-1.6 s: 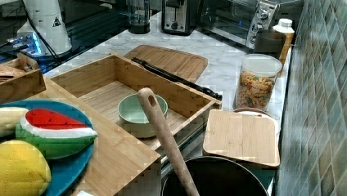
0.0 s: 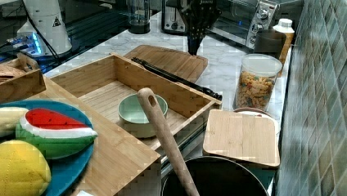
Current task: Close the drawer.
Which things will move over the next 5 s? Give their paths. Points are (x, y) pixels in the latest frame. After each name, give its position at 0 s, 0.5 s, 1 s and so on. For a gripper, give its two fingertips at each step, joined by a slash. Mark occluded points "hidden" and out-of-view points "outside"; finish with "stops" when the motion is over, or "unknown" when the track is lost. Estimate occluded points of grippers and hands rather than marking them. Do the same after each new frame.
wooden drawer with black handle: (132, 105) (132, 105) (132, 105) (132, 105) (131, 105) (119, 112) (100, 122) (70, 138) (62, 143) (59, 145) (59, 145)
light green bowl: (143, 115) (143, 115) (143, 115) (142, 115) (142, 116) (129, 123) (109, 134) hidden hidden hidden hidden
black robot gripper: (191, 54)/(195, 55) (194, 62)/(198, 63) (193, 69)/(197, 70) (186, 75)/(190, 76) (178, 78)/(183, 79) (166, 85)/(170, 87) (150, 95)/(155, 96) (125, 110)/(130, 112) (118, 115)/(122, 116) (115, 116)/(120, 118) (115, 116)/(120, 118)

